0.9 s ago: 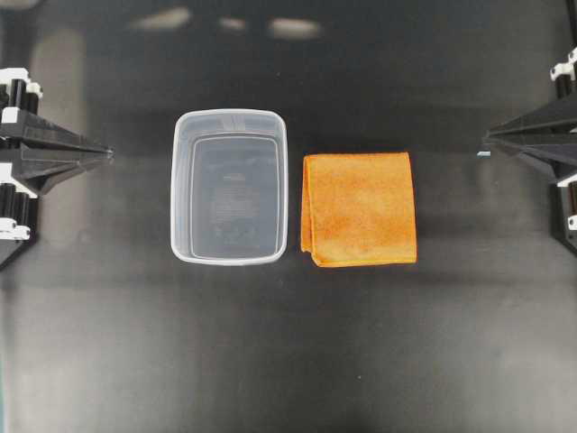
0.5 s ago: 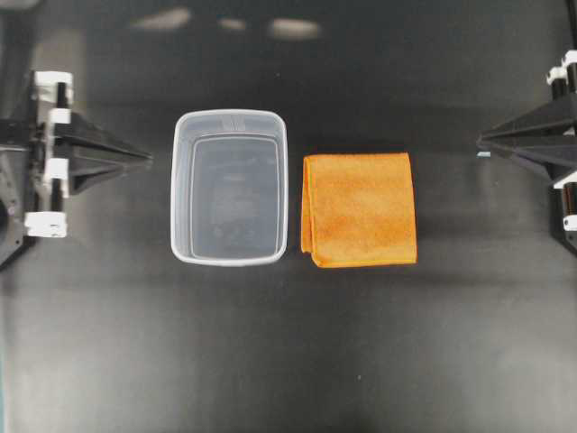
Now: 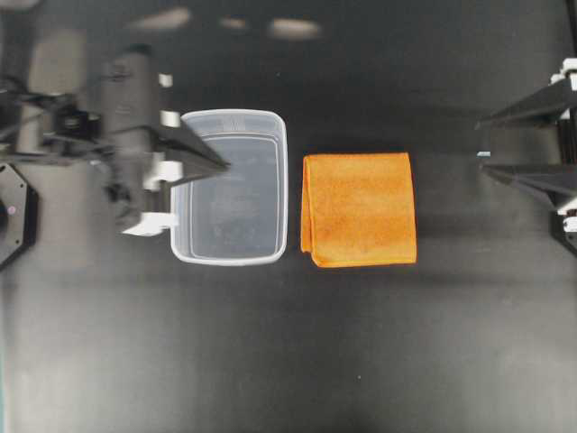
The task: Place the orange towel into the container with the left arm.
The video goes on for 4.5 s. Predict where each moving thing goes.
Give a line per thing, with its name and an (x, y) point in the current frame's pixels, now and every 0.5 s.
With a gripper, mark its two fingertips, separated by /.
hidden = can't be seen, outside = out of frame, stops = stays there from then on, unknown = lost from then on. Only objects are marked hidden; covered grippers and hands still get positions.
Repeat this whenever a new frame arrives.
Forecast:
orange towel: (359, 209) (359, 209) (359, 209) (359, 209) (316, 198) (273, 186) (238, 180) (234, 200) stops
robot's left gripper: (224, 161)/(224, 167) (326, 138)/(331, 188) (359, 158)/(364, 215) (356, 177)/(360, 224) (370, 194)/(371, 202) (295, 154)/(296, 165) (231, 166)/(231, 176) (234, 140)/(237, 200) (195, 120)/(195, 191) (132, 141)/(125, 212)
robot's right gripper: (489, 175)/(483, 118) (516, 181)/(507, 107) (520, 185)/(510, 113) (514, 189)/(504, 120) (513, 186)/(505, 116) (515, 184)/(506, 115) (514, 185)/(505, 115) (514, 185)/(505, 115) (516, 184)/(507, 114) (518, 181)/(506, 117)

